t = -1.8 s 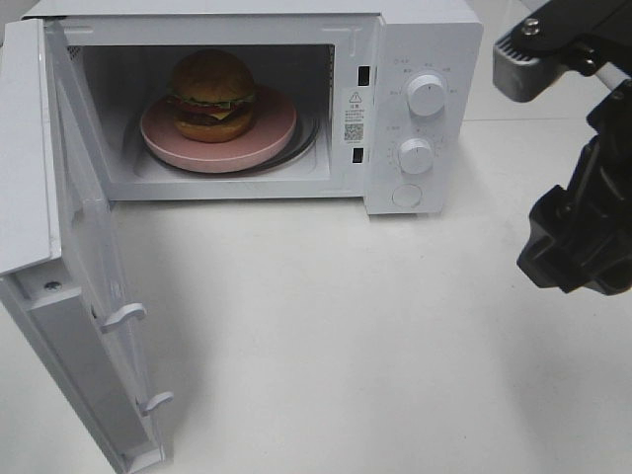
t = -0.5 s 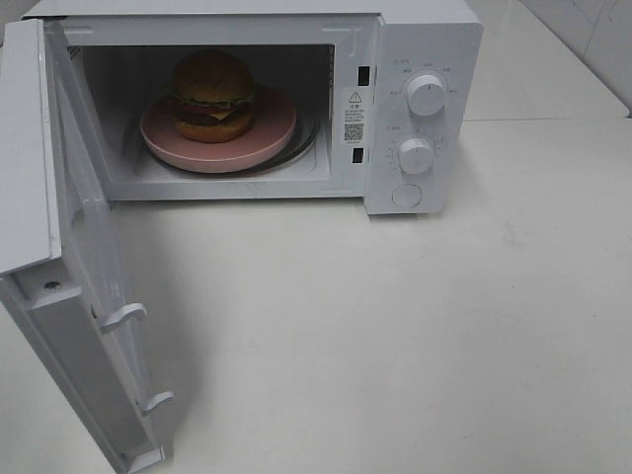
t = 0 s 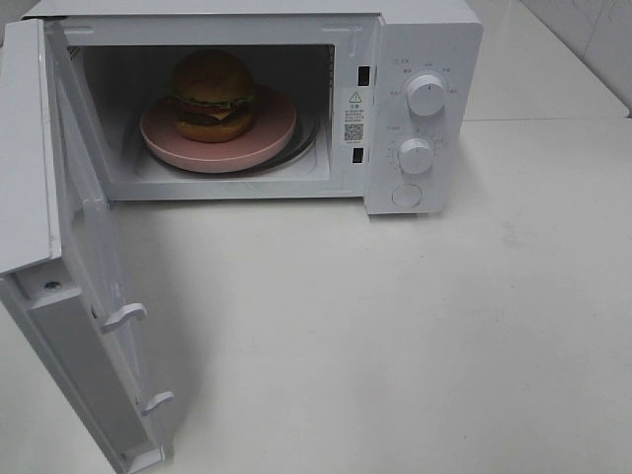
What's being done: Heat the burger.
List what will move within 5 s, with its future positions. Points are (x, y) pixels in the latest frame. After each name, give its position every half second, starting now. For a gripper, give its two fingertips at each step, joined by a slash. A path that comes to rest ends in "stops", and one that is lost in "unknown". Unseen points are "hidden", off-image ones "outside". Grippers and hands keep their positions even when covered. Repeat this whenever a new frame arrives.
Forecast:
white microwave door: (75, 245) (75, 245) (75, 245) (75, 245) (75, 245) (75, 245) (75, 245) (75, 245) (75, 245) (75, 245) (96, 237)

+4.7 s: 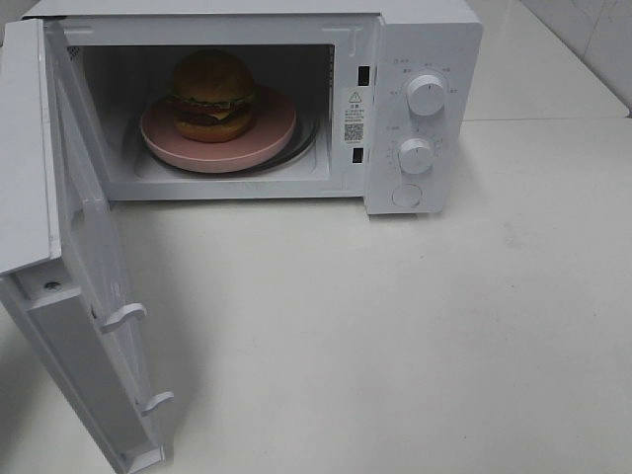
white microwave door: (75, 245) (115, 229) (192, 160) (207, 130) (207, 127) (208, 126) (208, 124) stops
left gripper: outside (49, 162)/(55, 175) (116, 138)/(121, 149) (171, 119)/(176, 130) (222, 98)/(227, 108) (262, 84)/(267, 94) (289, 81)/(294, 90) (316, 77)/(321, 85) (320, 127)/(327, 135) (299, 240)/(309, 246) (204, 292)/(215, 300)

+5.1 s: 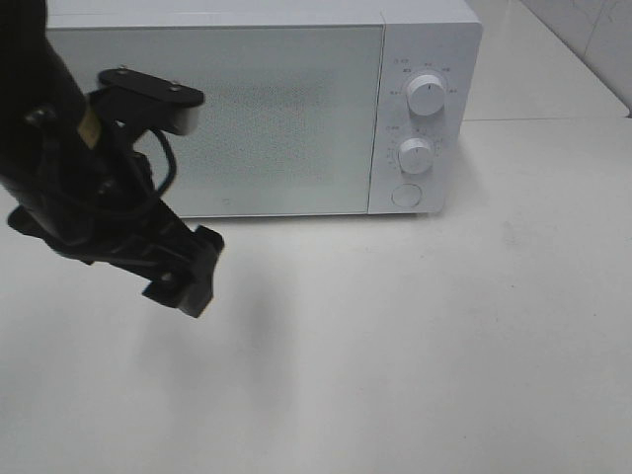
left gripper: (190, 297)/(201, 306) (44, 235)/(55, 239) outside outside outside outside outside outside outside outside outside

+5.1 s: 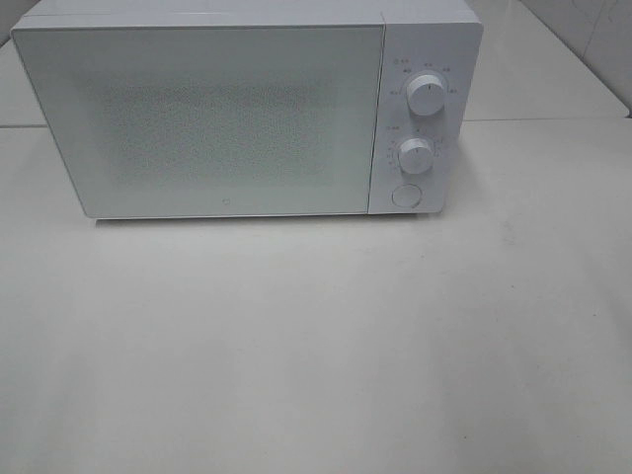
right gripper: outside (619, 75)/(630, 75) (598, 92)/(630, 95) (526, 145)/(602, 149) (440, 171)/(530, 170) (407, 165)/(498, 163) (389, 153)/(478, 151) (380, 146)/(466, 145) (378, 151)/(462, 150) (372, 157)/(457, 154) (382, 153)/(448, 151)

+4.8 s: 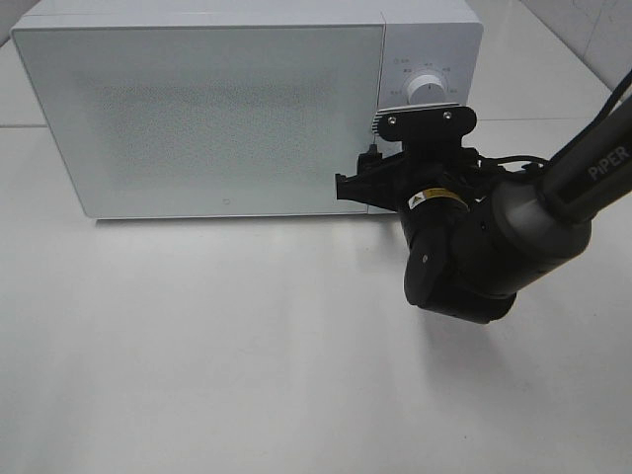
right gripper: (372, 153)/(457, 151) (396, 153)/(434, 152) (398, 149)/(434, 159) (408, 144)/(423, 166) (420, 139)/(413, 173) (420, 139)/(413, 173) (420, 139)/(413, 173) (415, 144)/(401, 177) (407, 151)/(383, 183) (401, 163)/(371, 196) (422, 196)/(404, 238)

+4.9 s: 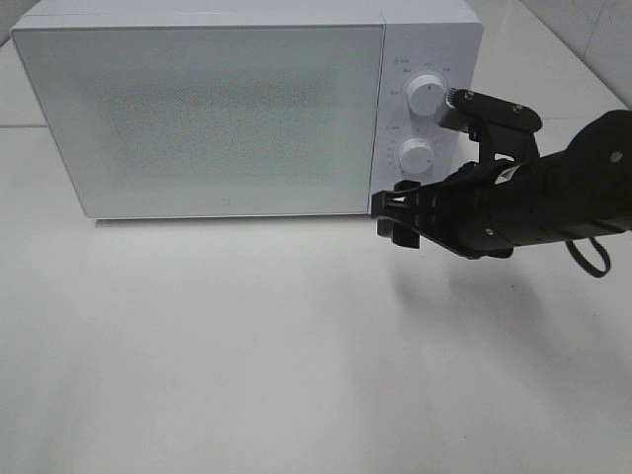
right gripper: (404, 189)/(385, 228) (497, 224)/(480, 276) outside outside outside outside outside outside outside outside outside

